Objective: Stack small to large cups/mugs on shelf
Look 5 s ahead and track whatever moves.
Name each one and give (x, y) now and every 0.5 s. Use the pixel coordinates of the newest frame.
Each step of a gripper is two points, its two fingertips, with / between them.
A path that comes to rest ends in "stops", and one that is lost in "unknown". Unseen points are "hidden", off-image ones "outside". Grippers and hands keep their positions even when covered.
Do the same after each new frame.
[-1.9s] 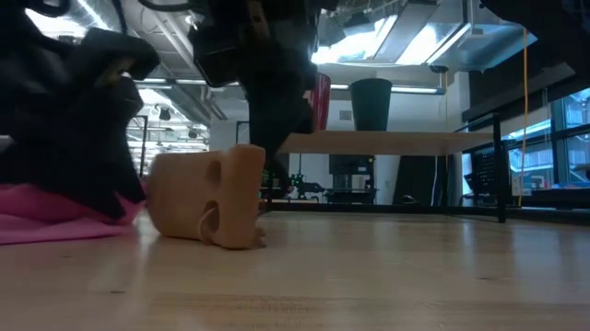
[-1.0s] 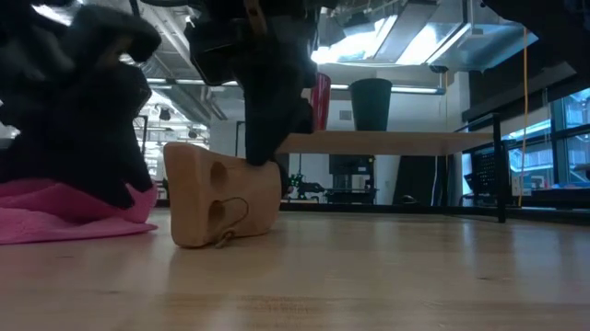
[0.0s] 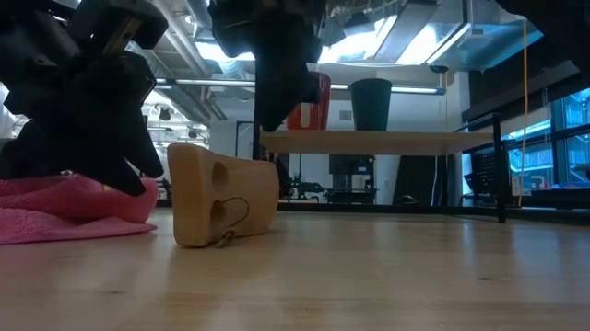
wooden mug: (225, 195) (225, 195) (225, 195) (228, 195) (229, 196) (233, 196) (249, 187) (273, 137) (323, 57) (406, 45) (455, 75)
robot's left gripper: (142, 191)/(155, 177) (143, 191)/(156, 176) (143, 191)/(156, 176) (143, 191)/(155, 176) (142, 191)/(155, 177) (142, 191)/(155, 176) (143, 191)/(155, 176) (142, 191)/(155, 177) (147, 190)/(159, 176) (167, 191)/(178, 178) (174, 192)/(185, 179)
robot's right gripper: (261, 121)/(267, 131) (262, 134)/(270, 141) (241, 140)/(249, 148) (248, 171)/(255, 176) (246, 174)/(253, 178) (246, 187)/(253, 191) (253, 193)/(256, 194) (281, 163)/(282, 164) (334, 70)/(335, 72) (415, 63)/(416, 65) (450, 83)/(451, 83)

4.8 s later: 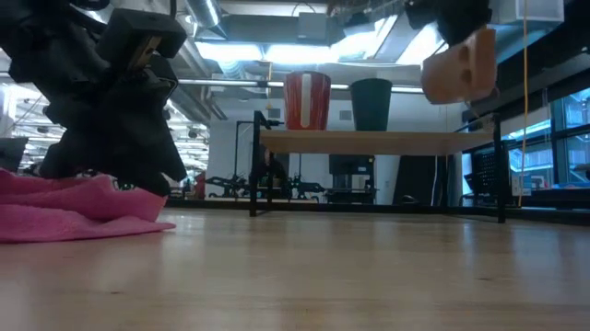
wooden mug: (458, 71) (449, 82) (440, 95) (432, 108) (429, 116) stops
robot's left gripper: (169, 192)/(180, 180) (178, 188)/(190, 175) (179, 188)/(190, 175) (178, 188)/(190, 175) (178, 188)/(190, 175) (178, 188)/(190, 175) (178, 188)/(190, 175) (265, 106)/(273, 92) outside outside outside
robot's right gripper: (454, 80)/(455, 80) (445, 91)/(446, 92) (435, 100)/(436, 101) (430, 120)/(431, 121) (425, 127)/(425, 128) (426, 129)/(428, 130) (428, 113)/(430, 114) (399, 7)/(401, 15) outside outside outside

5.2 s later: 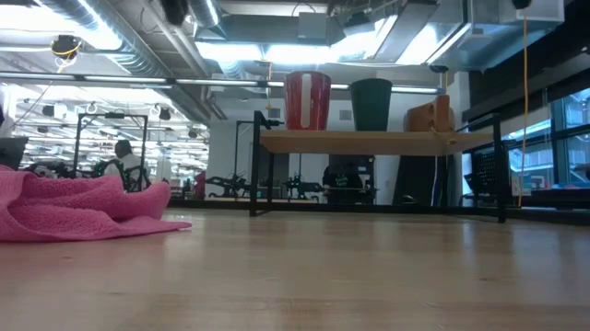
robot's left gripper: outside outside outside outside (183, 17)/(175, 4) (176, 67)/(169, 54) (171, 96)/(165, 84) stops
robot's right gripper: outside outside outside outside outside outside/(499, 13) (501, 60)/(486, 70) stops

